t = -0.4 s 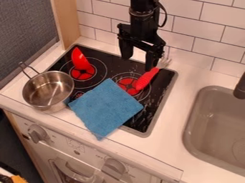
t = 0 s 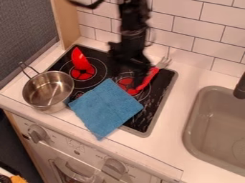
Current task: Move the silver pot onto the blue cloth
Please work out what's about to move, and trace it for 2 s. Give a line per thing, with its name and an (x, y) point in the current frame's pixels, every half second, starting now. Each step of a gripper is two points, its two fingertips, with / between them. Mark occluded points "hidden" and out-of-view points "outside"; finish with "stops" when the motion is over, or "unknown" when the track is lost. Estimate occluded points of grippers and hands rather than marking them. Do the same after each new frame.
silver pot: (48, 91) (48, 91) (48, 90) (53, 90) (68, 90)
black robot gripper: (115, 76)/(137, 87) (68, 88)/(88, 100) (58, 97)/(72, 107) (69, 97)/(74, 103) (84, 94)/(90, 99)

